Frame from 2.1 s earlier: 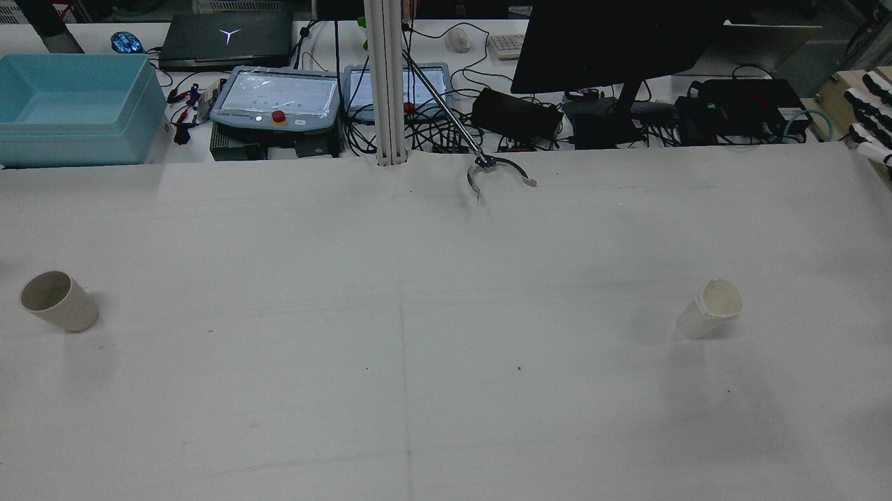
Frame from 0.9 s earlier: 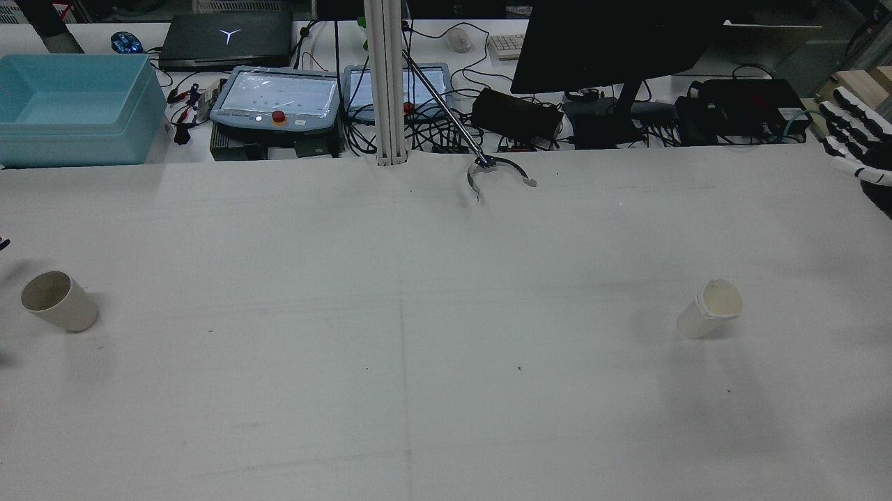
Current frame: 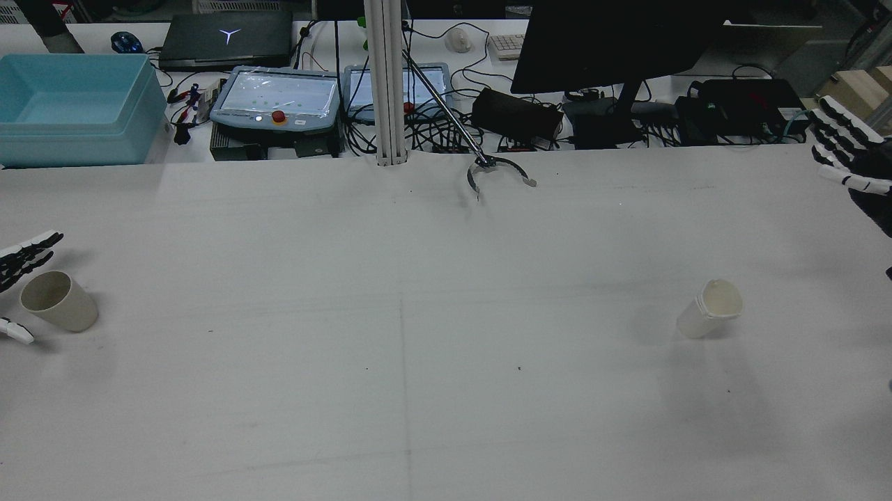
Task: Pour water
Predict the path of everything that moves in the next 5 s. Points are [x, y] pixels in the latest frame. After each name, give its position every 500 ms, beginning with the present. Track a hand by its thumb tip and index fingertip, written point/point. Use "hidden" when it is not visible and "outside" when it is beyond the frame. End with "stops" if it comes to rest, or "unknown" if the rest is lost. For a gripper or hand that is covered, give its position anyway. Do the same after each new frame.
beige paper cup: [60, 302] [60, 302] [62, 299] [65, 296] [68, 292] [76, 276] [86, 258] [93, 244] [92, 243] stops
left robot hand: [32, 340]/[63, 234] [54, 342]/[88, 238] [70, 338]/[103, 237] [76, 335]/[109, 236] [81, 331]/[113, 235] [93, 310]/[113, 227] [107, 285]/[112, 217] [117, 267]/[111, 210] [115, 264]/[109, 208] stops
right robot hand: [819, 170]/[824, 97] [817, 173]/[821, 99] [818, 174]/[821, 101] [818, 174]/[822, 102] [818, 174]/[822, 103] [819, 195]/[816, 124] [819, 220]/[808, 149] [813, 245]/[795, 174] [787, 272]/[767, 201] [761, 299]/[739, 228] [738, 319]/[714, 249]

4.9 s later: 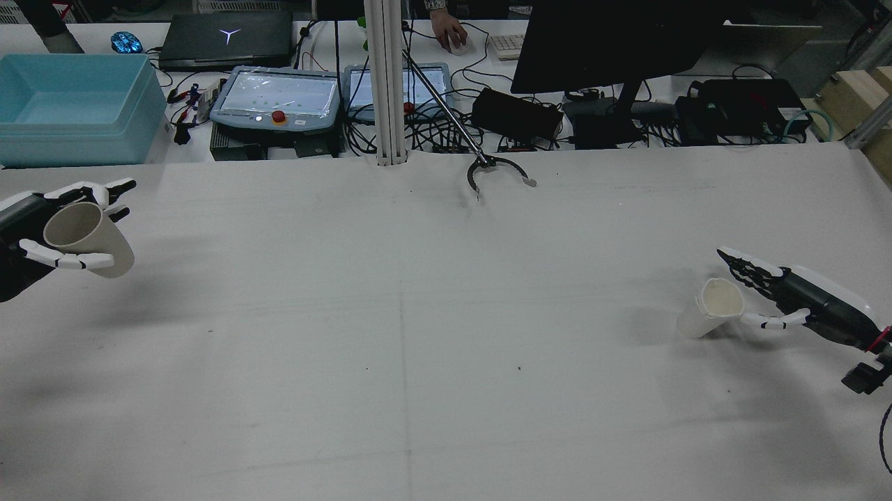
beige paper cup: [89, 239] [80, 244] [64, 251] [47, 260] [88, 260] [234, 249] [348, 245] [363, 238] [369, 234] [353, 238] [279, 252]
white paper cup: [711, 309] [709, 307] [700, 305] [687, 295] [693, 237] [701, 94] [607, 19] [482, 150] [450, 172] [498, 139] [667, 70]
left robot hand: [113, 260]/[106, 206] [103, 265]/[96, 210] [88, 272]/[81, 217] [72, 282]/[65, 226] [113, 282]/[106, 226] [258, 273]/[257, 217] [372, 271]/[372, 214] [388, 263]/[388, 206] [394, 258]/[393, 202] [376, 262]/[375, 207] [300, 275]/[301, 221]
right robot hand: [742, 319]/[718, 248] [727, 320]/[702, 251] [707, 319]/[679, 259] [688, 309]/[653, 256] [691, 253]/[651, 192] [695, 113]/[656, 51] [599, 36]/[560, 18] [475, 170]/[450, 165] [442, 189]/[405, 178] [488, 155]/[447, 135] [657, 84]/[624, 44]
human hand: [464, 43]/[457, 49] [464, 43]/[457, 49] [464, 43]/[457, 49] [464, 43]/[457, 49] [464, 43]/[457, 49] [464, 43]/[457, 49] [464, 43]/[457, 49] [464, 43]/[457, 48] [465, 30]/[459, 36] [466, 22]/[460, 29] outside

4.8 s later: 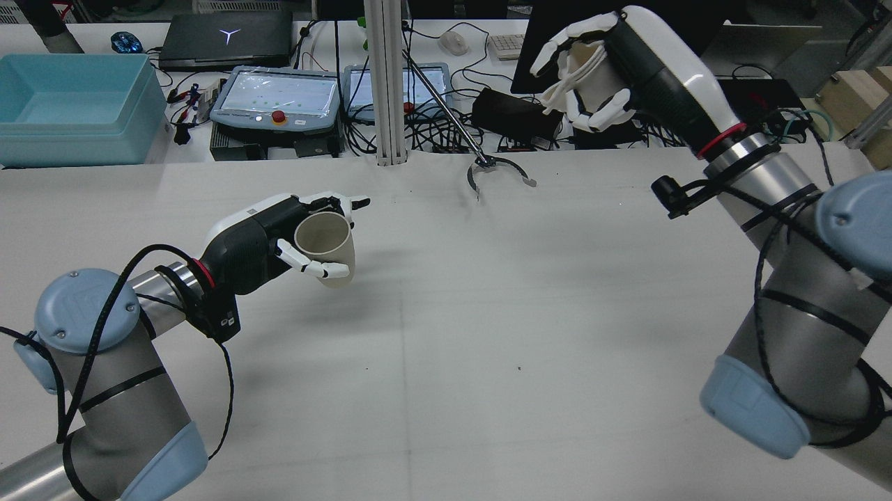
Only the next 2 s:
beige paper cup: [326, 248] [229, 257] [147, 283] [100, 299] [76, 316]
white paper cup: [584, 81] [757, 59] [817, 151] [830, 194] [806, 223]
left robot hand: [348, 271]/[350, 217] [249, 279]/[249, 225] [166, 306]/[166, 249] [120, 322]/[120, 267] [95, 338]/[96, 285]
right robot hand: [570, 97]/[532, 71] [750, 70]/[722, 16] [812, 160]/[783, 116] [824, 198]/[810, 140] [832, 210]/[837, 129]

